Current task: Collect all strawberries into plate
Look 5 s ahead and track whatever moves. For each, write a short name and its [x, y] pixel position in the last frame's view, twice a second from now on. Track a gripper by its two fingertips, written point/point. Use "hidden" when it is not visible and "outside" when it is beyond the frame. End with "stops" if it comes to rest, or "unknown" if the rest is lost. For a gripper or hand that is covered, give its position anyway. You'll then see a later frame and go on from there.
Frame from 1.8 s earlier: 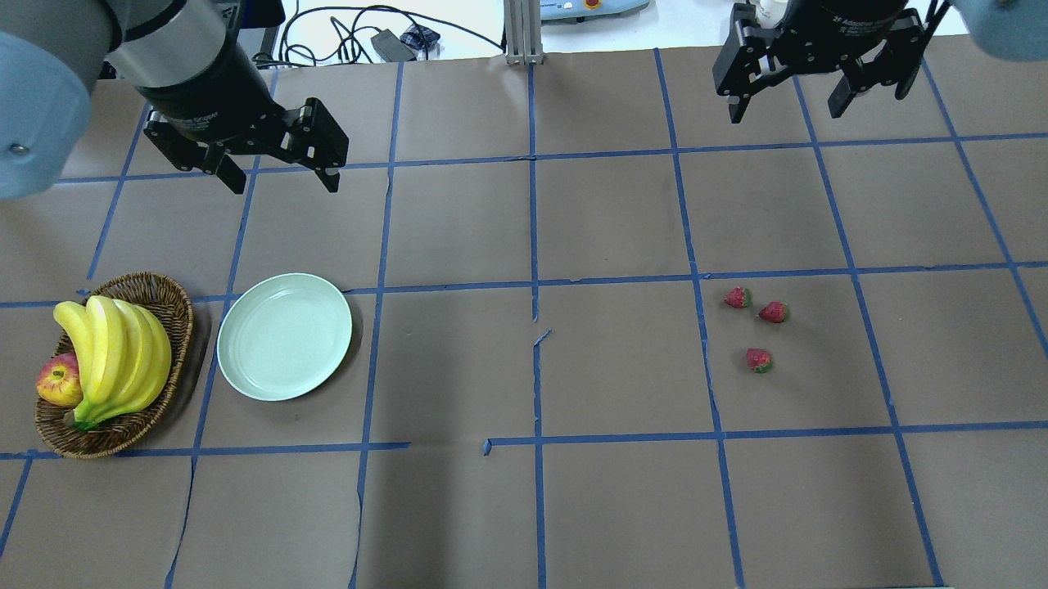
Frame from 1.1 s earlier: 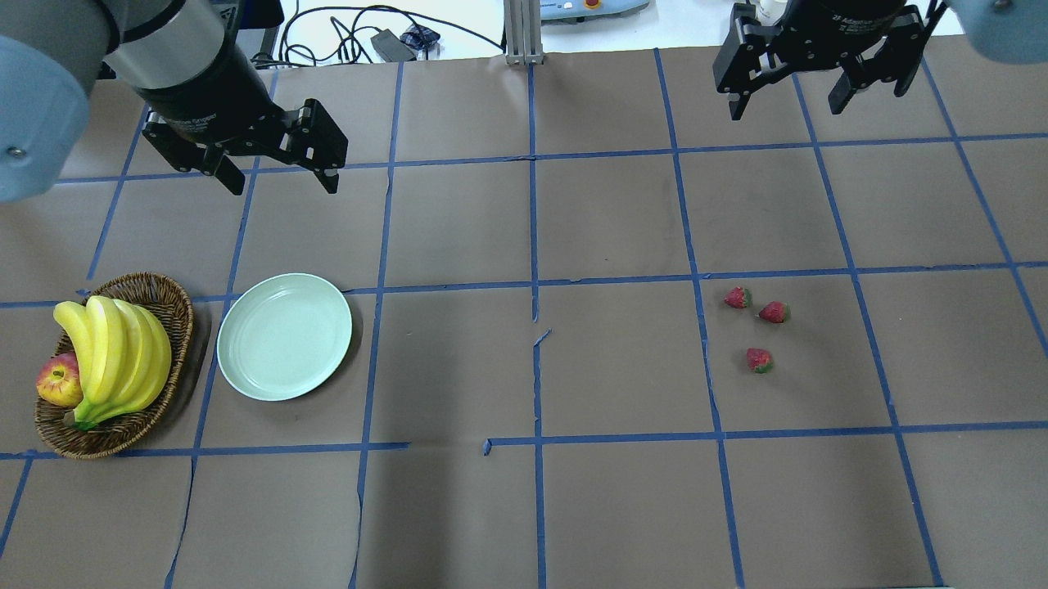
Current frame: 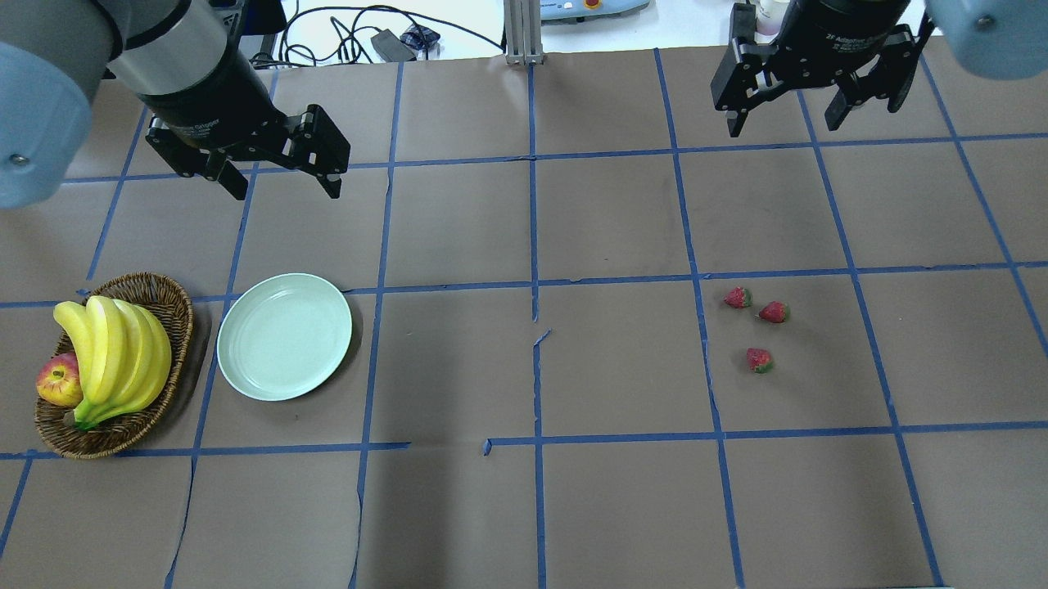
red strawberry: [758, 360] [758, 360] [758, 360] [758, 360] [758, 360] [758, 360] hidden [562, 349] [513, 389] stops
robot's right gripper: [735, 132]/[825, 127] [728, 219]/[808, 211] [728, 317]/[793, 304] [730, 368]/[790, 356] [735, 373]/[783, 364] [748, 368]/[768, 365] [692, 327]/[713, 324] [544, 360]/[566, 361] [507, 397]/[529, 398] [481, 389]/[540, 391] [562, 328]/[623, 324]

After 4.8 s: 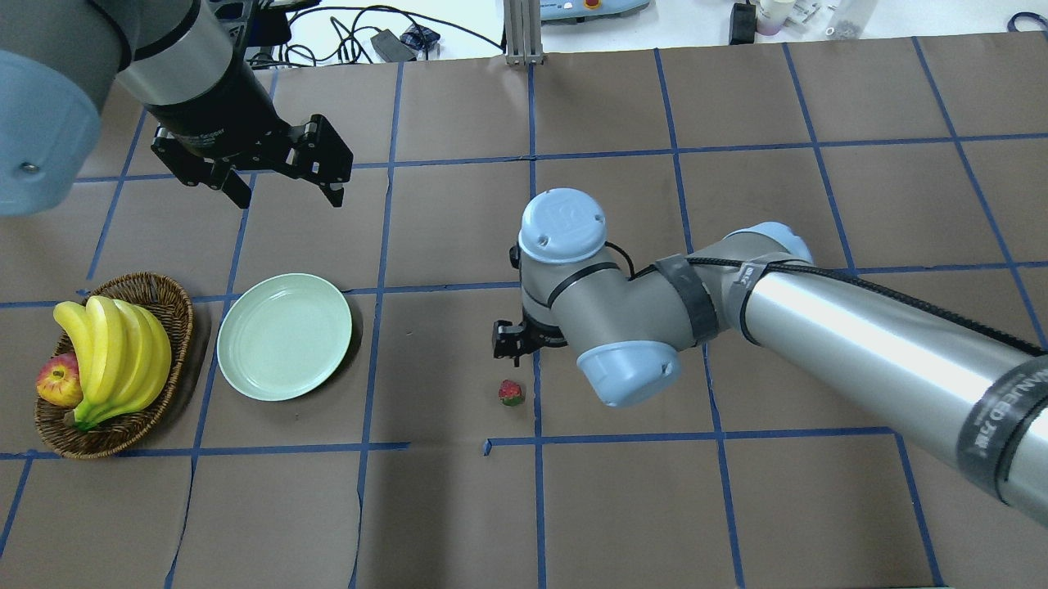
red strawberry: hidden hidden [737, 298] [737, 298] [737, 296] [731, 287] [633, 306] [535, 325] [463, 340] stops
robot's right gripper: [518, 360]/[580, 355] [645, 288]/[705, 280] [709, 292]/[765, 276] [707, 311]/[761, 295] [714, 313]/[754, 301] [721, 293]/[742, 288] [615, 297]/[638, 298] [488, 335]/[510, 339] [455, 344]/[477, 348] [441, 336]/[488, 342] [554, 298]/[614, 299]

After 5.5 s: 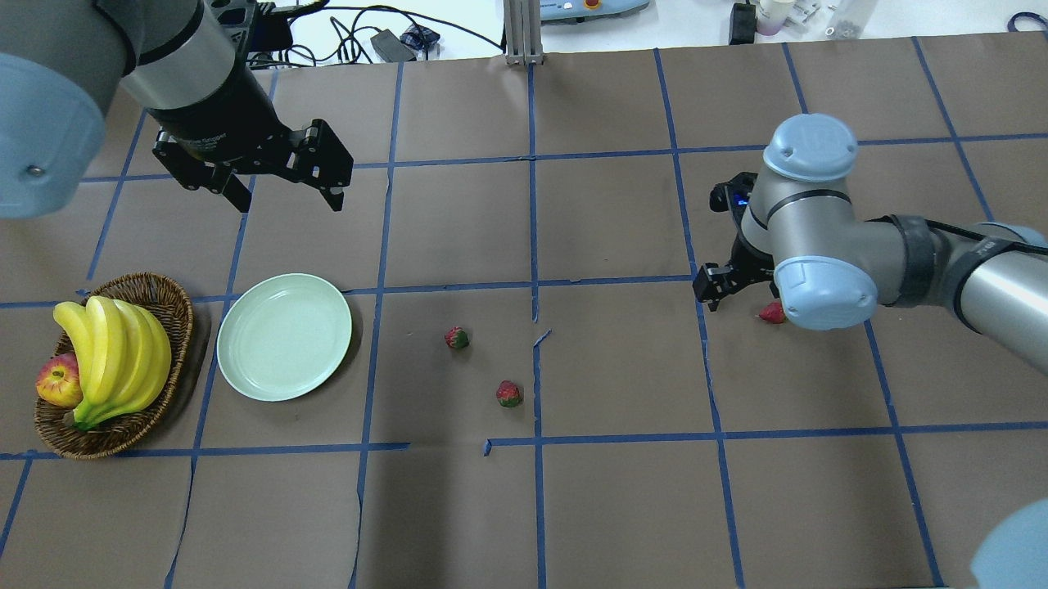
red strawberry: [775, 311] [775, 311] [775, 311] [740, 300] [696, 287] [581, 298] [508, 335] [504, 326] stops
robot's right gripper: [712, 304]/[771, 292] [754, 322]/[810, 310] [743, 322]/[796, 311] [757, 322]/[782, 317] [719, 290]/[743, 287] [561, 307]/[585, 309] [495, 342]/[519, 345] [488, 324]/[527, 327] [569, 281]/[631, 278] [695, 253]/[766, 240] [717, 223]/[795, 209]

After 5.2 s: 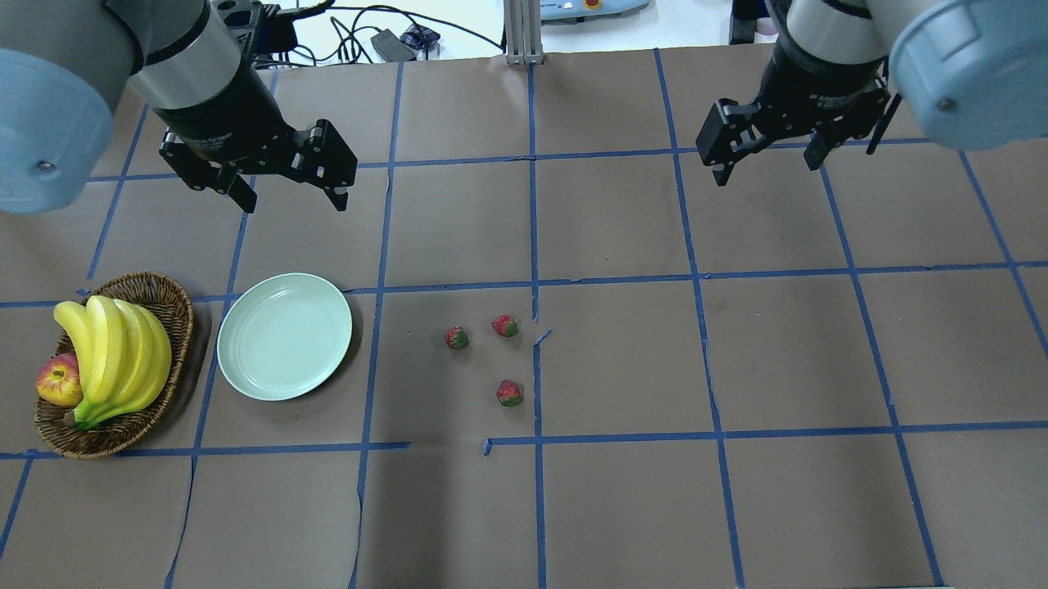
red strawberry: [457, 339] [457, 339] [457, 339] [457, 339] [457, 339] [457, 339] [457, 339] [423, 319] [319, 313] [319, 333] hidden
robot's left gripper: [257, 207]/[341, 204] [258, 208]/[342, 205] [270, 219]/[352, 215] [346, 262]/[415, 261] [403, 304]/[457, 299] [431, 327]/[478, 323] [443, 335]/[471, 333] [418, 316]/[438, 314] [314, 312]/[334, 313] [292, 322]/[342, 323] [378, 303]/[437, 294]
robot's right gripper: [721, 178]/[805, 164] [715, 133]/[803, 124] [716, 139]/[804, 133] [714, 143]/[802, 138] [713, 149]/[800, 143] [712, 158]/[798, 153] stops

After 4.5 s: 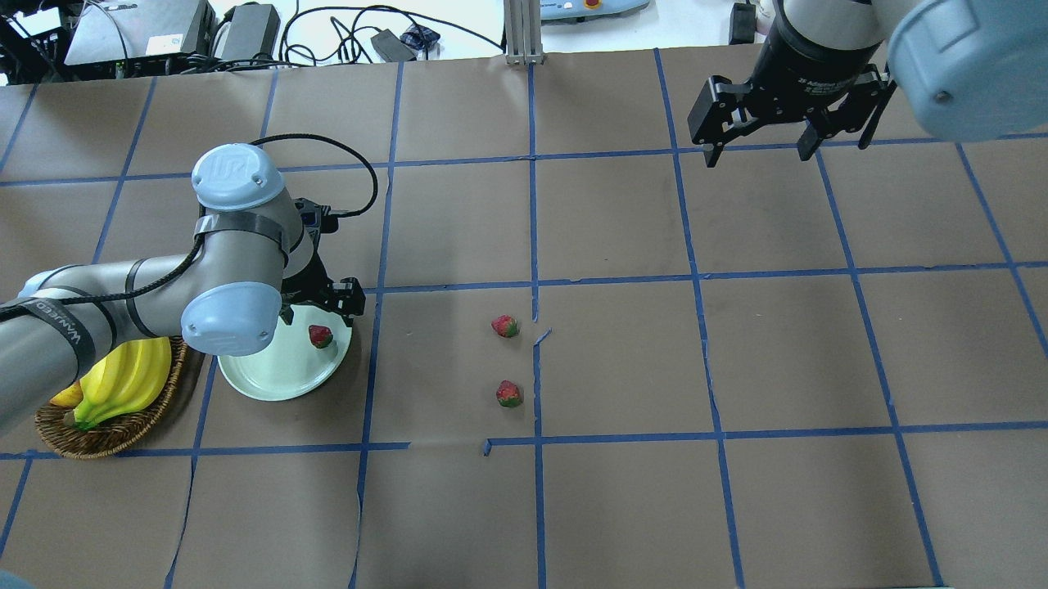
red strawberry: [504, 326] [504, 326] [504, 326] [501, 327] [477, 305] [400, 298] [317, 304] [291, 316] hidden hidden hidden
robot's left gripper: [297, 320]/[349, 320] [389, 303]/[447, 292] [461, 320]/[511, 305] [483, 328]/[517, 319] [489, 315]/[510, 310] [391, 286]/[413, 284] [304, 305]/[326, 306] [285, 308]/[317, 311] [321, 307]/[381, 307] [441, 360]/[501, 352] [483, 392]/[534, 380]

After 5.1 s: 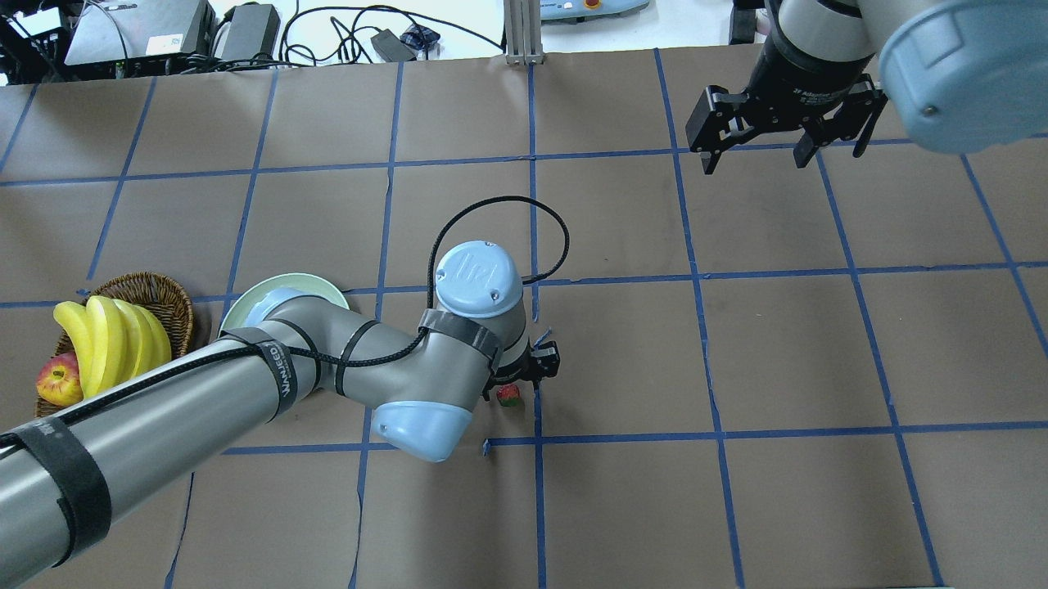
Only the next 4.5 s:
red strawberry: [509, 393] [509, 382] [417, 353] [314, 322] [287, 357] [303, 360] [314, 360] stops
robot's left gripper: [487, 393]/[533, 382] [499, 386]/[521, 382] [427, 313]/[448, 309] [312, 317]/[333, 317] [270, 349]/[304, 351] [265, 306]/[325, 306] [248, 213]/[317, 211] [240, 188]/[318, 184] [238, 171]/[318, 169] [234, 171]/[314, 169]
robot's right gripper: [709, 167]/[794, 161] [710, 167]/[794, 161] [709, 166]/[794, 161] [709, 166]/[794, 160] [709, 165]/[794, 160] [710, 166]/[794, 161] [710, 166]/[795, 161] [710, 164]/[796, 159] [714, 146]/[801, 140] [715, 130]/[804, 125]

